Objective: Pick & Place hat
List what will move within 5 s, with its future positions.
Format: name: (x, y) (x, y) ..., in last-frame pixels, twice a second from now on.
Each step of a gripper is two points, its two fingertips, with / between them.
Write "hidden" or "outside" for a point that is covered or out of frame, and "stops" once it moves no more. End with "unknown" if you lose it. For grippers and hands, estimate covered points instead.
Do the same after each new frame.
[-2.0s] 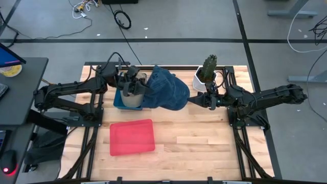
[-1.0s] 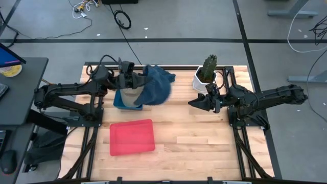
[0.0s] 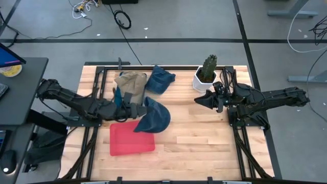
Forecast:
blue denim cap: (154, 117) (144, 125) (139, 132) (132, 133) (128, 132) (131, 134) (132, 136) stops
robot's left gripper: (153, 109)/(154, 109) (146, 118)/(146, 117) (139, 126)/(139, 126) (134, 130)/(134, 129) (130, 127)/(131, 127) (134, 126)/(135, 125) (131, 126)/(131, 126) (127, 134)/(128, 134) (126, 134)/(127, 134) (119, 134)/(120, 135) (120, 138)/(121, 138)
robot's right gripper: (196, 101)/(195, 100) (195, 109)/(194, 107) (195, 108)/(194, 106) (194, 106)/(194, 104) (192, 107)/(192, 105) (192, 107)/(192, 105) (192, 107)/(192, 105) (192, 104)/(192, 103) stops

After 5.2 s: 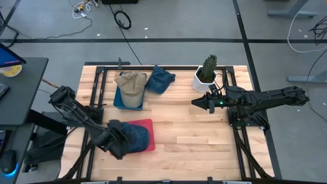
robot's left gripper: (121, 136)/(122, 136) (127, 128)/(128, 128) (122, 132)/(123, 132) (115, 133)/(116, 133) (115, 134)/(120, 134) (116, 133)/(125, 138) (135, 107)/(139, 119) (155, 97)/(155, 108) (155, 90)/(152, 99) (158, 88)/(155, 97) (160, 89)/(156, 97)
robot's right gripper: (192, 103)/(192, 101) (192, 103)/(192, 101) (192, 103)/(192, 102) (192, 103)/(192, 102) (192, 103)/(192, 102) (192, 104)/(192, 102) (193, 108)/(192, 106) (194, 112)/(193, 111) (194, 112)/(193, 111) (193, 108)/(193, 107) (192, 107)/(191, 107)

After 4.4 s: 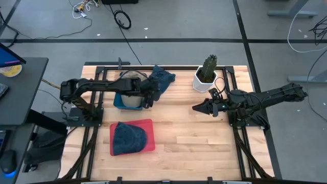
blue denim cap: (160, 80) (160, 80) (160, 80) (160, 80) (160, 80) (163, 76) (170, 70) (173, 74) (178, 77) (183, 79) (188, 81)
robot's left gripper: (159, 88)/(156, 97) (160, 89)/(156, 97) (159, 87)/(155, 95) (160, 87)/(157, 93) (159, 89)/(159, 89) (160, 81)/(160, 81) (157, 68)/(157, 68) (154, 70)/(154, 70) (150, 64)/(150, 64) (154, 69)/(154, 69) (162, 72)/(162, 72)
robot's right gripper: (193, 109)/(193, 108) (192, 107)/(192, 106) (191, 107)/(190, 107) (191, 107)/(190, 106) (191, 107)/(190, 106) (191, 107)/(190, 106) (192, 105)/(191, 104) (199, 94)/(198, 93) (207, 89)/(205, 87) (208, 87)/(204, 83) (207, 88)/(200, 83)

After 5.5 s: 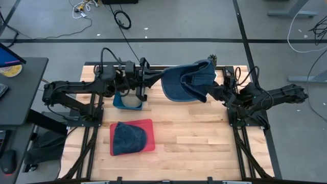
blue denim cap: (189, 81) (191, 83) (202, 79) (188, 88) (178, 94) (175, 97) (175, 98) (175, 99) (175, 100) (175, 102) (176, 105)
robot's left gripper: (163, 72)/(163, 73) (163, 69)/(163, 72) (163, 67)/(163, 69) (165, 77)/(165, 73) (165, 86)/(167, 81) (174, 92)/(176, 87) (175, 91)/(177, 85) (175, 93)/(178, 88) (177, 91)/(177, 90) (179, 87)/(179, 87) (175, 99)/(175, 99)
robot's right gripper: (203, 86)/(203, 86) (207, 82)/(207, 82) (209, 80)/(209, 80) (193, 89)/(193, 89) (181, 95)/(181, 95) (177, 98)/(177, 98) (178, 101)/(178, 101) (178, 101)/(178, 101) (178, 102)/(178, 102) (178, 109)/(179, 105) (191, 107)/(192, 100)

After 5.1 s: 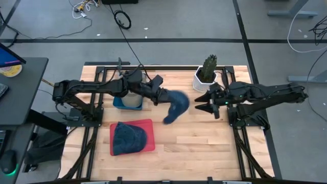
blue denim cap: (176, 105) (172, 118) (148, 116) (132, 130) (139, 133) (139, 140) (139, 139) (136, 137) stops
robot's left gripper: (175, 100)/(175, 100) (168, 113)/(168, 113) (148, 111)/(148, 111) (137, 123)/(137, 123) (138, 135)/(138, 135) (140, 140)/(140, 140) (136, 140)/(136, 140) (135, 132)/(135, 132) (130, 132)/(130, 132) (130, 134)/(130, 134) (128, 138)/(128, 138)
robot's right gripper: (194, 107)/(194, 101) (200, 108)/(201, 103) (200, 107)/(200, 103) (195, 108)/(196, 103) stops

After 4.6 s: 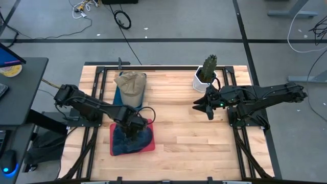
robot's left gripper: (130, 135)/(130, 135) (128, 137)/(128, 138) (127, 133)/(128, 136) (125, 130)/(127, 138) (130, 124)/(131, 133) (141, 120)/(141, 120) (163, 103)/(163, 103) (169, 95)/(169, 95) (172, 92)/(172, 92) (160, 93)/(160, 93) (143, 94)/(143, 94)
robot's right gripper: (193, 107)/(194, 103) (193, 107)/(194, 103) (193, 107)/(194, 103) (193, 107)/(194, 103) (193, 108)/(194, 103) (193, 108)/(194, 104) (196, 109)/(197, 106) (211, 106)/(211, 106) (214, 107)/(214, 107) stops

